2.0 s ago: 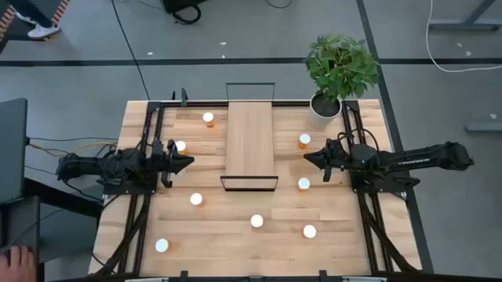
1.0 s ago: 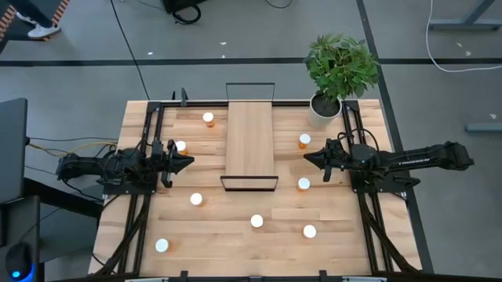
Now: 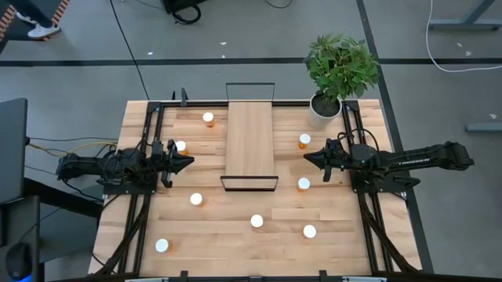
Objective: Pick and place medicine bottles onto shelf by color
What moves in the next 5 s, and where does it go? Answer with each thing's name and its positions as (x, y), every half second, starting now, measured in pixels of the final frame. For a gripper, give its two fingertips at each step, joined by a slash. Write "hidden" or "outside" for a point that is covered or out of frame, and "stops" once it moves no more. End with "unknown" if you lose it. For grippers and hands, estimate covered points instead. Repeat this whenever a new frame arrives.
robot's left gripper: (195, 159)/(195, 160) (194, 160)/(194, 161) (190, 146)/(190, 148) (201, 124)/(201, 126) (205, 114)/(205, 116) (215, 108)/(217, 113) (202, 111)/(213, 120) (191, 107)/(204, 113) (199, 114)/(211, 121) (203, 114)/(214, 121) (205, 114)/(215, 121)
robot's right gripper: (303, 155)/(303, 155) (304, 152)/(304, 152) (309, 126)/(309, 125) (300, 112)/(300, 112) (301, 108)/(301, 108) (301, 109)/(301, 109) (298, 118)/(298, 118) stops

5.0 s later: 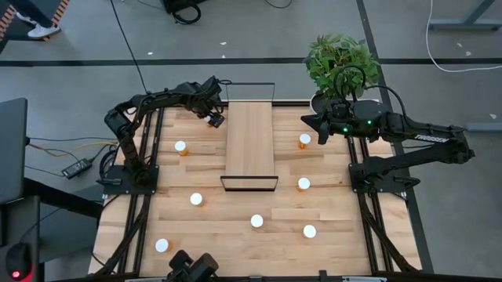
orange medicine bottle with white cap: (209, 120) (209, 120) (210, 121) (220, 119) (230, 126) (238, 165) hidden hidden hidden hidden hidden
robot's left gripper: (205, 114)/(215, 121) (207, 115)/(214, 121) (208, 114)/(215, 120) (228, 95)/(235, 102) (233, 121)/(237, 129) (240, 155)/(239, 166) (240, 152)/(231, 160) (242, 159)/(231, 164) (242, 164)/(231, 167) (242, 169)/(231, 171) (242, 171)/(229, 174)
robot's right gripper: (301, 118)/(301, 118) (300, 118)/(301, 118) (300, 118)/(301, 118) (300, 118)/(301, 118) (301, 120)/(301, 119) (301, 127)/(301, 126) (300, 133)/(301, 133) stops

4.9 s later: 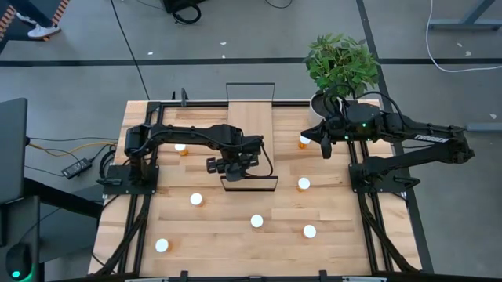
robot's left gripper: (241, 171)/(230, 173) (243, 171)/(229, 173) (243, 167)/(230, 172) (240, 159)/(227, 166) (235, 143)/(224, 153) (222, 109)/(220, 124) (220, 103)/(225, 114) (222, 107)/(226, 116) stops
robot's right gripper: (301, 134)/(301, 134) (301, 134)/(301, 134) (301, 134)/(301, 134) (301, 130)/(302, 129) (302, 129)/(302, 129) (308, 162)/(311, 154) (303, 185)/(305, 172) (303, 192)/(306, 178) stops

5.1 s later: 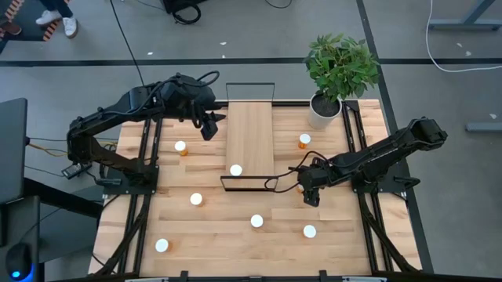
orange medicine bottle with white cap: (303, 185) (303, 185) (302, 184) (301, 183) (294, 165) (277, 149) hidden hidden (262, 167) stops
robot's left gripper: (221, 108)/(225, 116) (220, 109)/(224, 117) (220, 110)/(224, 118) (219, 111)/(223, 119) (219, 111)/(223, 119) (217, 106)/(222, 115) (211, 94)/(216, 102) (212, 83)/(218, 90) stops
robot's right gripper: (302, 192)/(306, 179) (300, 191)/(303, 180) (301, 192)/(304, 181) (301, 190)/(304, 181) (295, 172)/(300, 163) (271, 154)/(277, 146) (261, 160)/(269, 154) (256, 169)/(266, 165) (255, 170)/(265, 167) (259, 169)/(269, 166) (258, 173)/(269, 169)

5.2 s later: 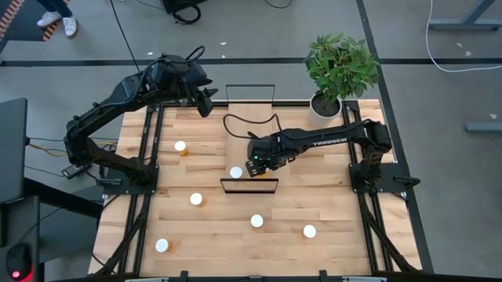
robot's left gripper: (212, 81)/(218, 90) (212, 81)/(218, 90) (212, 81)/(218, 90) (212, 81)/(218, 90) (212, 81)/(218, 89) (212, 81)/(218, 89) (212, 81)/(218, 89) (211, 82)/(217, 90) (210, 88)/(215, 96) (212, 94)/(218, 99) (218, 99)/(225, 104)
robot's right gripper: (259, 170)/(269, 167) (259, 172)/(271, 168) (256, 166)/(269, 161) (264, 152)/(275, 146) (265, 164)/(274, 157) (260, 162)/(269, 155) (260, 166)/(269, 159) (266, 160)/(276, 153) (277, 158)/(288, 148) (294, 150)/(304, 137) (309, 156)/(320, 144)

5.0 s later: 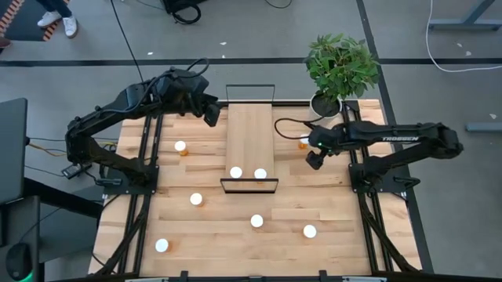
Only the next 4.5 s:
robot's right gripper: (309, 156)/(320, 144) (298, 151)/(310, 141) (298, 145)/(311, 138) (297, 145)/(312, 138) (297, 142)/(311, 136) (298, 143)/(310, 138) (299, 143)/(309, 139) (297, 147)/(306, 143) (287, 145)/(296, 140) (293, 144)/(303, 136)

